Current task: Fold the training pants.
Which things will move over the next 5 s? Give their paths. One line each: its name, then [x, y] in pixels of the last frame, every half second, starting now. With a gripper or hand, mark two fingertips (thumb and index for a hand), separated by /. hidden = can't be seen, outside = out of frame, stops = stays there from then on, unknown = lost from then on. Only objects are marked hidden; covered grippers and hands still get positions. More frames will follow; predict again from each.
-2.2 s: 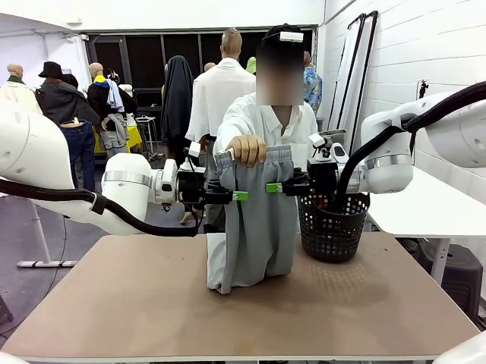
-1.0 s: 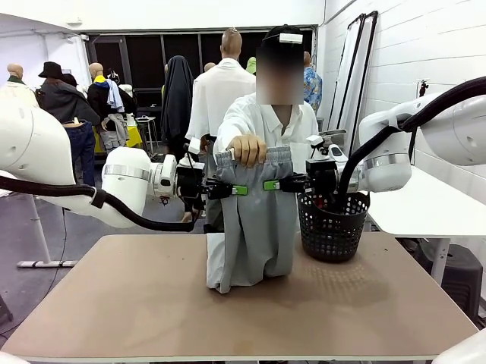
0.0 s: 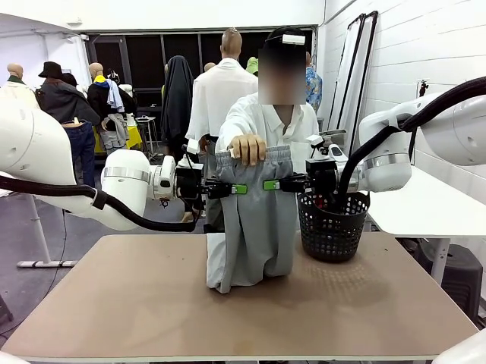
gray training pants: [254, 218] [254, 218] [254, 217] [254, 216] [254, 215] [254, 215] [254, 211] [254, 207] [255, 203] [255, 205] [254, 210]
hand on the left: [259, 154]/[262, 160] [245, 178]/[244, 184] [232, 202]/[225, 209] [218, 226]/[207, 233] [217, 226]/[209, 233] [216, 227]/[211, 234] outside outside outside outside outside

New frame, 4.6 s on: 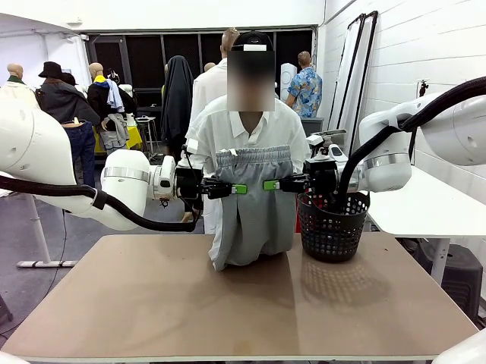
hand on the left: outside outside [230, 148]/[231, 153] [237, 143]/[234, 150] [235, 146]/[232, 152] outside outside outside [234, 142]/[236, 148] [223, 142]/[227, 149] [219, 144]/[223, 150]
hand on the right: outside outside outside outside [285, 155]/[286, 161] [285, 158]/[286, 164] [286, 162]/[286, 168] [284, 150]/[283, 157] [284, 143]/[281, 149] stops

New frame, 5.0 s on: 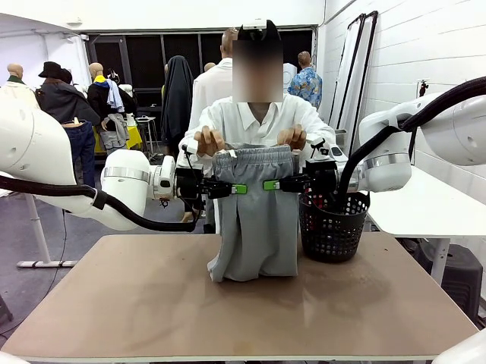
hand on the left: [219, 144]/[223, 150] [218, 143]/[221, 152] [219, 140]/[229, 130] [256, 152]/[270, 155] [257, 163]/[259, 177] [255, 159]/[257, 171] stops
hand on the right: [283, 142]/[279, 146] [276, 144]/[282, 154] [271, 147]/[279, 159] [273, 150]/[273, 165] [273, 151]/[272, 163] [275, 142]/[274, 149] [287, 110]/[286, 98] outside outside outside outside

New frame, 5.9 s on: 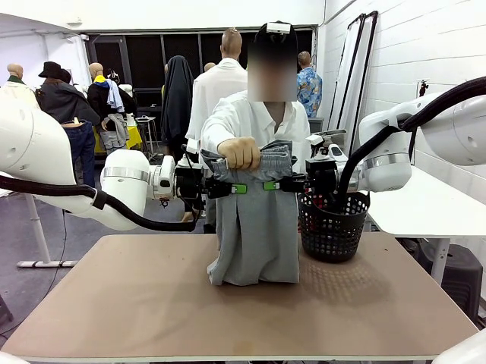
robot's left gripper: [247, 189]/[246, 188] [246, 190]/[246, 186] [242, 192]/[241, 183] [237, 194]/[236, 183] [231, 195]/[230, 182] [223, 195]/[221, 182] [223, 195]/[220, 181] [220, 194]/[217, 180] [215, 193]/[210, 178] [212, 192]/[206, 177] [214, 189]/[209, 173]
robot's right gripper: [264, 185]/[264, 185] [264, 184]/[265, 186] [268, 182]/[271, 186] [272, 181]/[274, 186] [277, 180]/[277, 189] [282, 180]/[282, 190] [288, 180]/[288, 188] [289, 179]/[289, 188] [289, 179]/[289, 188] [288, 180]/[288, 190] [286, 181]/[286, 191]

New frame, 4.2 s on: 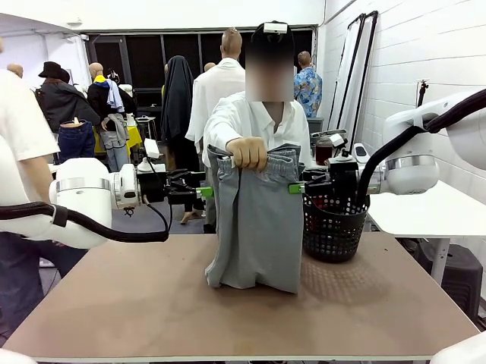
hand on the left: [260, 159]/[261, 170] [260, 159]/[261, 170] [261, 160]/[262, 172] [262, 162]/[262, 173] [263, 164]/[263, 175] [264, 166]/[264, 177] [265, 167]/[265, 179] [265, 168]/[265, 179] [264, 168]/[264, 179] [261, 167]/[261, 178] [259, 166]/[259, 177]
robot's left gripper: [212, 191]/[206, 176] [213, 191]/[208, 177] [215, 188]/[209, 172] [223, 189]/[218, 173] [228, 190]/[224, 174] [233, 193]/[230, 177] [236, 198]/[234, 181] [239, 200]/[238, 184] [240, 199]/[242, 185] [240, 199]/[243, 186] [244, 199]/[247, 186]
robot's right gripper: [289, 179]/[289, 188] [287, 181]/[287, 190] [285, 182]/[285, 191] [283, 182]/[283, 192] [281, 182]/[282, 192] [279, 184]/[281, 193] [278, 195]/[283, 203] [277, 195]/[284, 202] [273, 189]/[278, 196] [266, 187]/[271, 194] [263, 181]/[266, 190]

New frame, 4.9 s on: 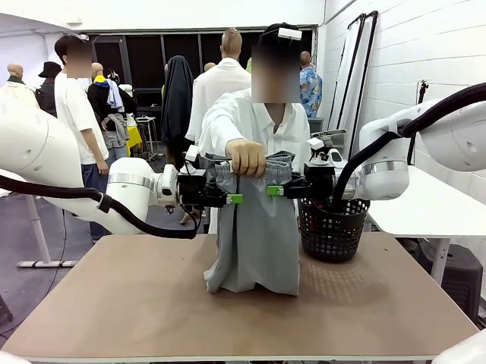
hand on the left: [259, 166]/[259, 177] [260, 165]/[260, 177] [261, 165]/[260, 176] [263, 162]/[265, 174] [264, 162]/[267, 174] [263, 161]/[268, 171] [263, 152]/[275, 156] [278, 130]/[292, 124] outside outside outside
robot's left gripper: [243, 199]/[246, 186] [246, 196]/[249, 184] [252, 195]/[255, 186] stops

